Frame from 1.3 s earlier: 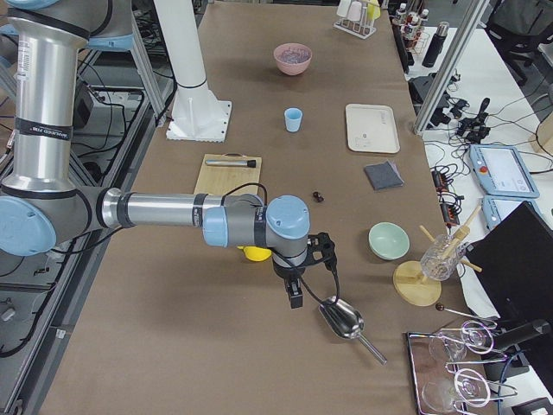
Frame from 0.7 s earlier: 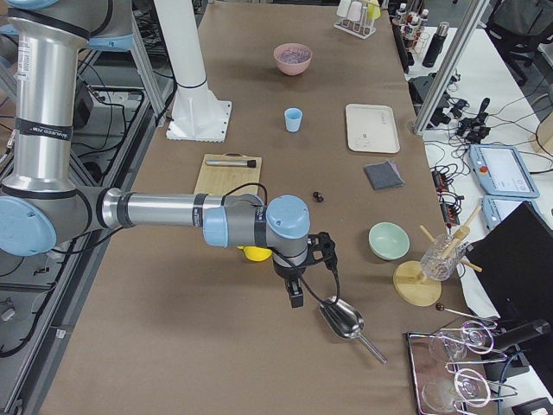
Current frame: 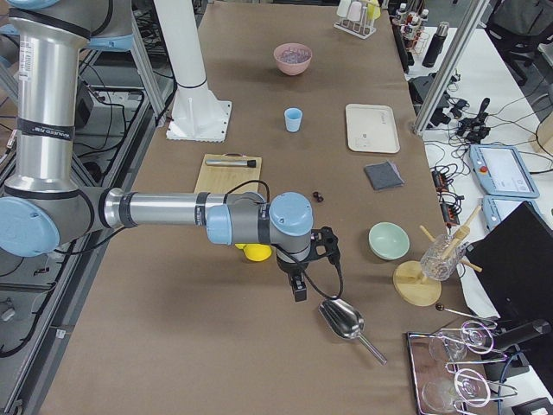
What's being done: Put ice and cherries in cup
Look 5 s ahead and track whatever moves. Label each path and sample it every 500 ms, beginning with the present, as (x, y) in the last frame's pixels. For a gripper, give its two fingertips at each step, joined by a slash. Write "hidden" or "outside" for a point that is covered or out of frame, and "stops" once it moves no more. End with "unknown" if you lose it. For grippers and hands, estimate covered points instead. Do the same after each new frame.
robot's left gripper: outside outside outside outside outside outside (301, 8)/(301, 12) (300, 28)/(302, 32) (297, 41)/(299, 46) (293, 48)/(296, 54) (292, 53)/(294, 59)
robot's right gripper: (290, 265)/(298, 296) (291, 264)/(299, 294) (289, 263)/(297, 293) (288, 262)/(296, 292) (288, 261)/(296, 291) (289, 255)/(298, 285) (284, 255)/(294, 283) stops

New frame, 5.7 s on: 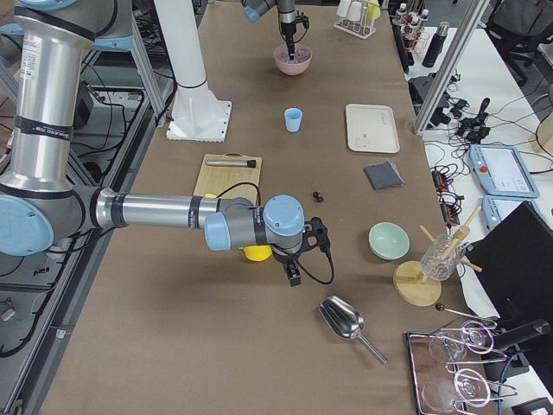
clear ice cube: (289, 59) (289, 59) (289, 59) (289, 59) (289, 59) (290, 58) (293, 60) (297, 81) (301, 92) (305, 104) (305, 109)
robot's left gripper: (290, 58)/(291, 62) (289, 58)/(290, 62) (289, 59)/(290, 62) (288, 59)/(289, 63) (288, 60)/(288, 62) (287, 57)/(288, 59) (291, 60)/(292, 62) (295, 81)/(296, 83) (299, 100)/(300, 102) (305, 107)/(306, 109) (303, 109)/(304, 111)
robot's right gripper: (283, 251)/(293, 279) (283, 250)/(292, 279) (283, 250)/(292, 279) (283, 251)/(291, 279) (283, 250)/(291, 278) (283, 250)/(292, 278) (286, 243)/(294, 271) (287, 234)/(295, 261) (289, 232)/(298, 258) stops

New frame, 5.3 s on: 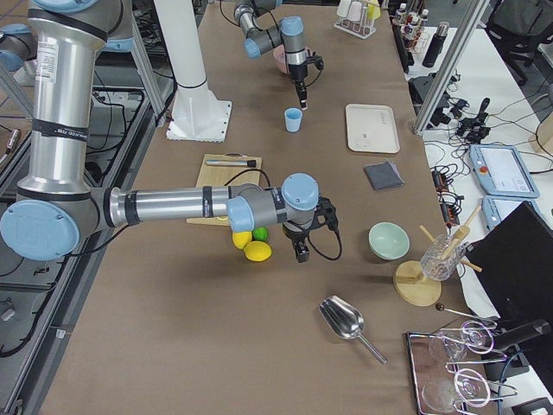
robot's left gripper: (302, 108)/(302, 110) (295, 109)/(296, 111) (292, 102)/(294, 109) (296, 76)/(296, 83) (297, 52)/(295, 60) (291, 46)/(288, 53) (292, 50)/(289, 57) (293, 55)/(291, 60) stops
robot's right gripper: (290, 231)/(299, 257) (290, 231)/(298, 257) (289, 231)/(298, 257) (300, 221)/(307, 247) (302, 216)/(309, 242) stops

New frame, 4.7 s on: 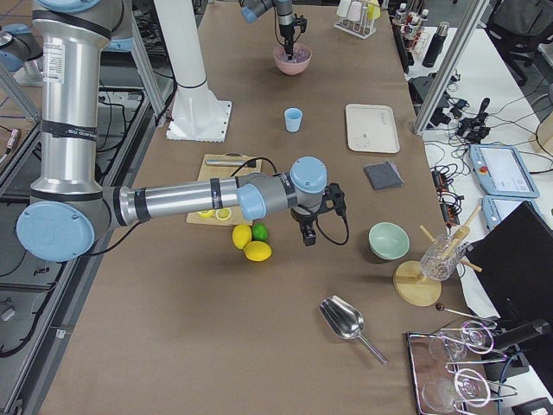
clear ice cube: (291, 59) (293, 65) (296, 71) (298, 77) (295, 89) (291, 101) (289, 108) hidden hidden hidden hidden
robot's left gripper: (291, 59)/(290, 62) (291, 55)/(290, 58) (295, 57)/(294, 59) (297, 74)/(297, 76) (292, 99)/(292, 101) (287, 108)/(287, 110) (291, 108)/(291, 110) (293, 108)/(293, 112) (301, 93)/(300, 100) (302, 64)/(298, 71) (298, 54)/(293, 60)

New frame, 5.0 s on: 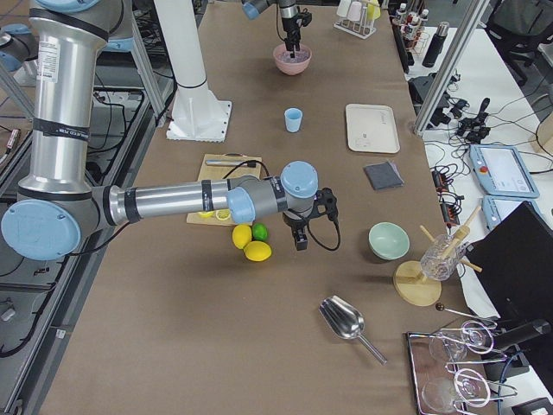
clear ice cube: (290, 61) (290, 61) (290, 61) (290, 61) (290, 61) (290, 61) (291, 59) (291, 57) (295, 60) (296, 69) (292, 88)
robot's left gripper: (298, 54)/(293, 60) (296, 54)/(292, 60) (295, 56)/(292, 62) (293, 60)/(290, 66) (292, 61)/(290, 68) (292, 64)/(290, 68) (291, 65)/(290, 67) (291, 60)/(290, 62) (296, 55)/(296, 56) (294, 76)/(294, 77) (286, 102)/(286, 104)
robot's right gripper: (292, 219)/(299, 245) (292, 219)/(298, 245) (292, 219)/(298, 245) (292, 219)/(299, 245) (292, 219)/(299, 245) (292, 219)/(299, 245) (292, 219)/(298, 246) (292, 219)/(298, 245) (292, 218)/(298, 245) (293, 217)/(300, 243) (297, 205)/(305, 230)

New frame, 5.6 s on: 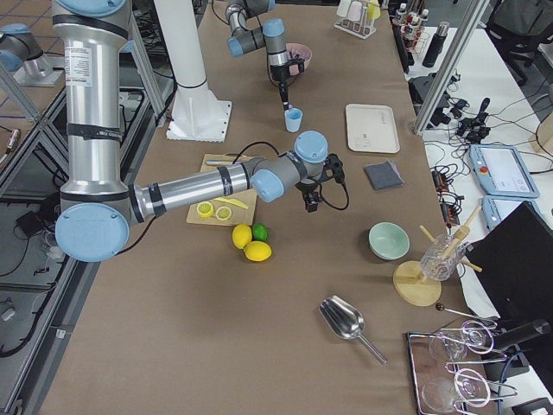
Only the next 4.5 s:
dark red cherries: (318, 196) (318, 196) (318, 196) (318, 196) (316, 195) (315, 194) (313, 175) (311, 149) (300, 131) (288, 113)
robot's left gripper: (286, 110)/(286, 112) (286, 105)/(286, 111) (287, 102)/(287, 108) (287, 101)/(288, 108) (288, 101)/(288, 108) (288, 101)/(288, 108) (289, 98)/(289, 104) (294, 79)/(292, 86) (301, 66)/(298, 73) (302, 64)/(299, 71)
robot's right gripper: (300, 184)/(308, 208) (302, 173)/(309, 194) (307, 180)/(313, 197) (310, 181)/(316, 194) (313, 184)/(318, 195) (315, 189)/(317, 193) (318, 183)/(318, 183) (312, 145)/(312, 145) (295, 111)/(295, 112) (287, 107)/(287, 107)

